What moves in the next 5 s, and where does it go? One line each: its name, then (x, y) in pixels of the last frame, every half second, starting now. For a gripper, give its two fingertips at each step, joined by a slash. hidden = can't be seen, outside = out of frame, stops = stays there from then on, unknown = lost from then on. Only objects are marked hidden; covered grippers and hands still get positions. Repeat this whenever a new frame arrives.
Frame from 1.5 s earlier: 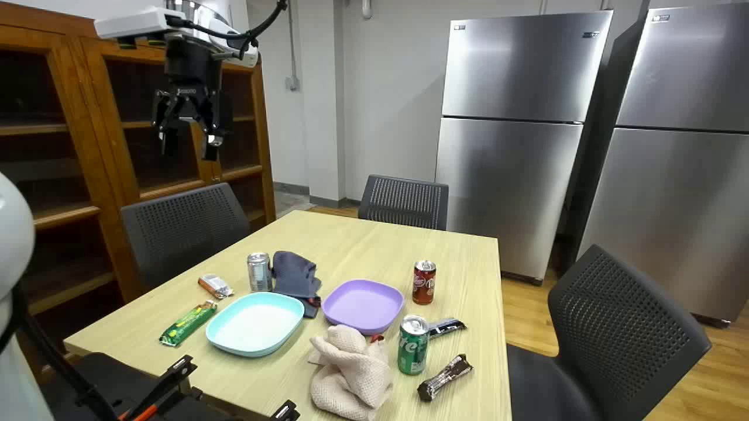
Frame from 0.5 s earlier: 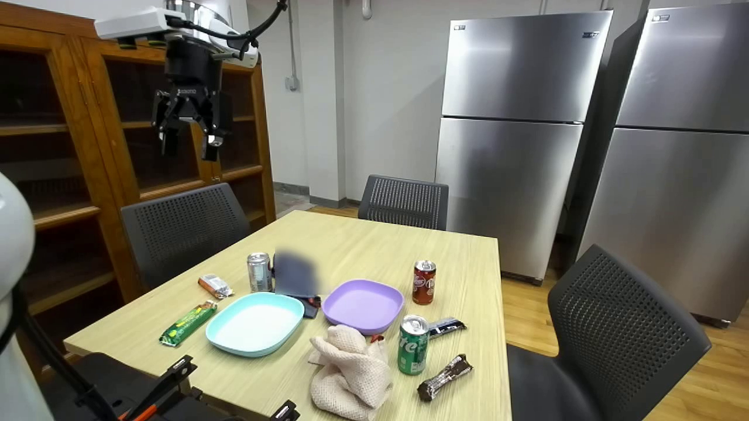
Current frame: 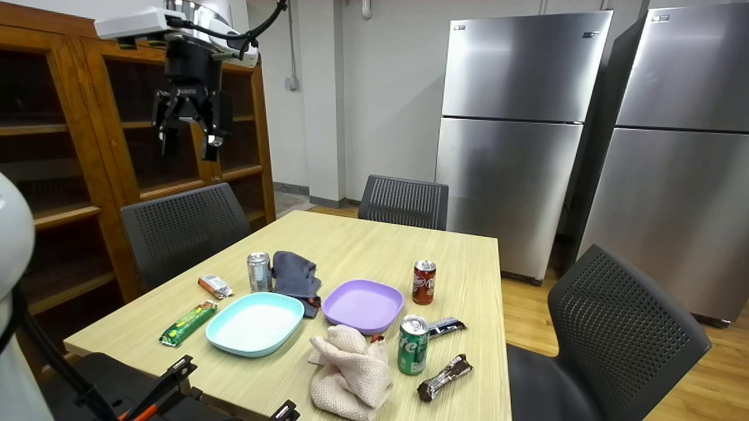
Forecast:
gripper: (212, 161)/(173, 157) (212, 161)/(173, 157) (212, 161)/(173, 157) (213, 161)/(173, 158) (252, 179)/(214, 177) (311, 210)/(275, 207) (367, 239)/(327, 235) (416, 262)/(370, 259) (430, 272)/(384, 268) stops

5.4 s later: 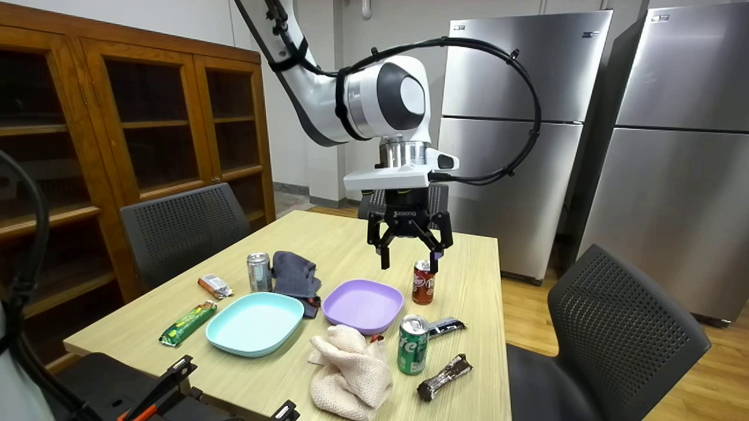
gripper: (434, 274)/(388, 270) (449, 286)/(403, 282) (444, 303)/(399, 297) (440, 316)/(395, 310) (437, 324)/(393, 317) (437, 330)/(393, 324) (440, 336)/(395, 330) (440, 336)/(396, 330) (438, 337)/(395, 332) (437, 339)/(393, 335) (439, 347)/(395, 342)

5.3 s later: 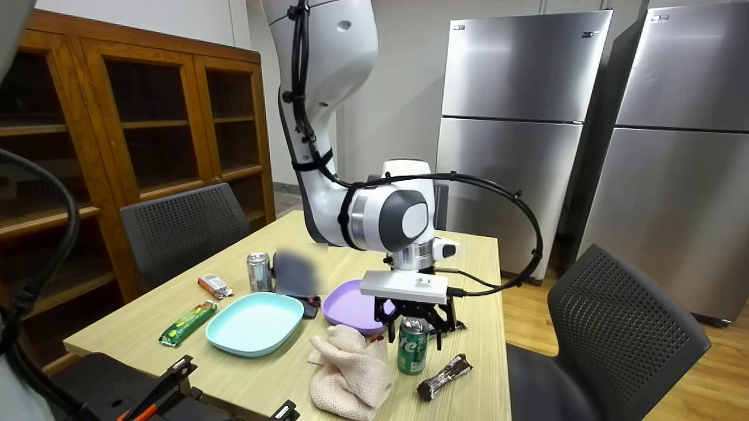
green soda can: (413, 345) (412, 342) (411, 339) (408, 333) (396, 313) (370, 298) (328, 290) (286, 288) (252, 293) (240, 300) (235, 307)
gripper: (438, 347)/(394, 342) (436, 346)/(395, 342) (431, 347)/(401, 345) (424, 335)/(394, 334) (414, 314)/(385, 316) (388, 297)/(360, 300) (343, 288)/(316, 293) (301, 285)/(274, 292) (267, 290)/(239, 298) (248, 299)/(219, 309) (247, 302)/(218, 314)

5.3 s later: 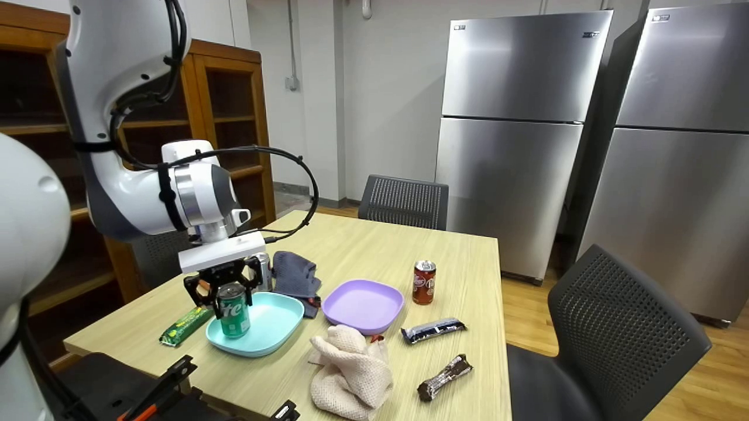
gripper: (249, 304)/(220, 316) (256, 298)/(215, 315) (260, 289)/(219, 305) (269, 278)/(228, 290) (283, 272)/(242, 281) (303, 273)/(262, 277) (346, 281)/(306, 280) (388, 294)/(346, 288) (428, 321)/(384, 309) (448, 346)/(406, 327) (464, 369)/(422, 347)

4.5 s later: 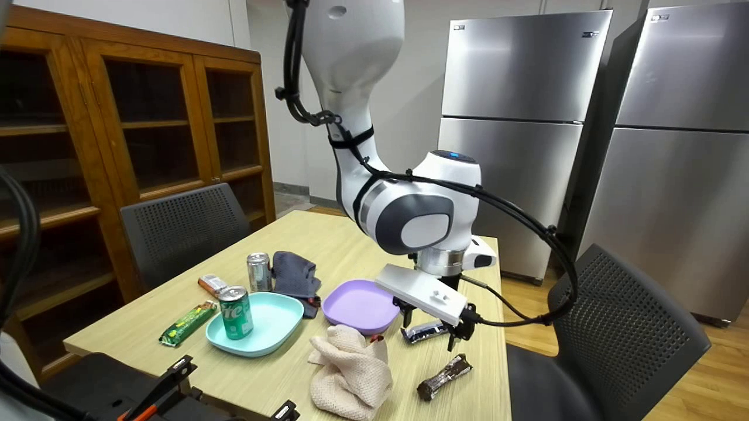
brown candy bar: (445, 378) (445, 378) (444, 375) (443, 372) (441, 369) (418, 341) (392, 313) (368, 298) (356, 296) (346, 296) (346, 302)
gripper: (450, 348)/(408, 328) (464, 370)/(423, 348) (466, 384)/(424, 360) (457, 385)/(435, 372) (448, 375)/(441, 371) (426, 340)/(420, 338) (397, 313)/(391, 312) (373, 297)/(367, 297) (356, 292)/(351, 291) (350, 297)/(344, 296) (351, 301)/(340, 300)

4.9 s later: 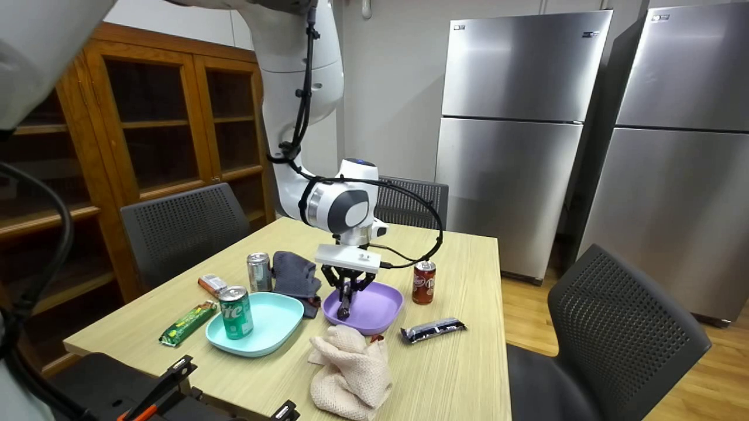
gripper: (350, 301)/(342, 300) (360, 293)/(332, 291) (379, 284)/(343, 281) (413, 295)/(375, 287) (441, 311)/(403, 297) (452, 328)/(417, 308) (452, 328)/(417, 309) (449, 333)/(415, 313) (451, 337)/(419, 316) (455, 342)/(424, 320) (453, 342)/(427, 323)

